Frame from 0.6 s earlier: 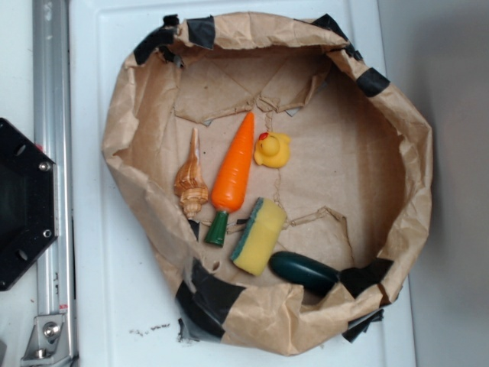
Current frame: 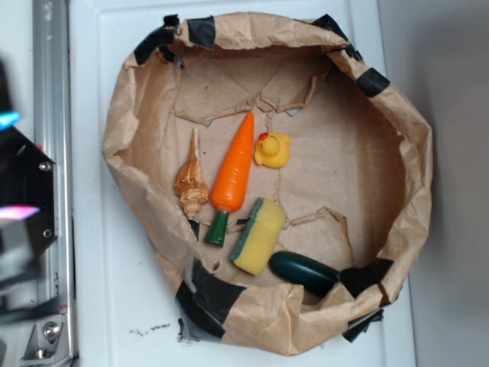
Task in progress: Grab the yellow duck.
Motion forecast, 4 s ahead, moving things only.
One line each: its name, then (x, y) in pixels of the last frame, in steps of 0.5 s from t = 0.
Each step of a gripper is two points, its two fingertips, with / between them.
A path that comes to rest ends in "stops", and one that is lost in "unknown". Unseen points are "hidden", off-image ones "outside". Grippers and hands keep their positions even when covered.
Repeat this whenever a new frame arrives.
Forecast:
yellow rubber duck: (272, 150) (272, 150) (272, 150) (271, 149) (270, 148) (269, 146) (268, 144) (267, 141) (266, 140)
yellow and green sponge: (259, 236) (259, 236) (259, 236) (259, 236) (259, 237) (259, 237) (254, 241) (247, 245) (243, 248)
black robot gripper: outside outside (248, 149)/(248, 96) (253, 154)/(253, 101) (262, 161)/(262, 111) (270, 168)/(270, 120) (271, 165)/(271, 122) (270, 160)/(270, 122) (269, 157)/(269, 122)

